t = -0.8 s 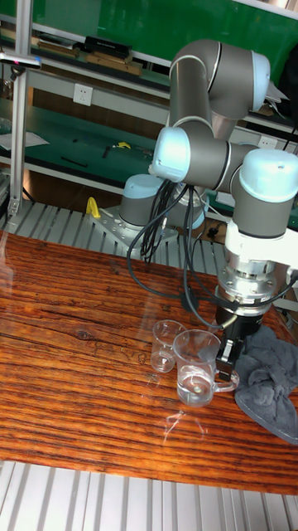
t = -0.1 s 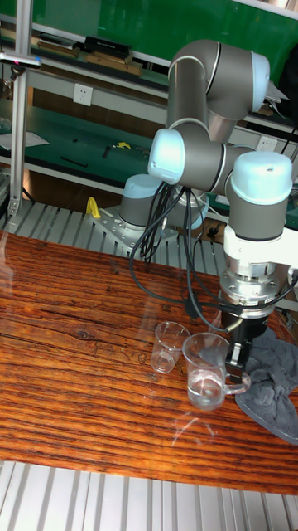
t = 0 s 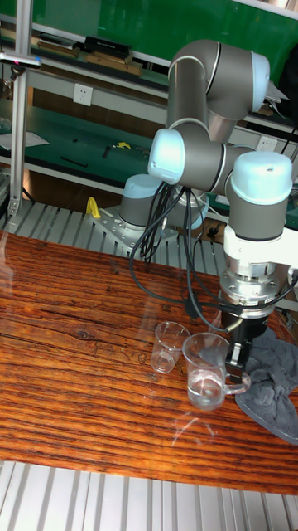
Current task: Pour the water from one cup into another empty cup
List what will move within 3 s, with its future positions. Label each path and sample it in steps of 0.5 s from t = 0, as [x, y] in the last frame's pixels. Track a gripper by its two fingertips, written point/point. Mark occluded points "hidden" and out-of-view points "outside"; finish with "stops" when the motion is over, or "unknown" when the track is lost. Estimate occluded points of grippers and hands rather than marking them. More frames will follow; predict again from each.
clear mug with water: [210, 372] [215, 376] [218, 377] [222, 379] [225, 380] [226, 381] [228, 382]
robot gripper: [235, 382]/[235, 377] [241, 385]/[241, 381] [247, 386]/[246, 379] [253, 387]/[252, 376] [252, 378]/[251, 366] [242, 356]/[243, 344] [232, 333]/[234, 321]

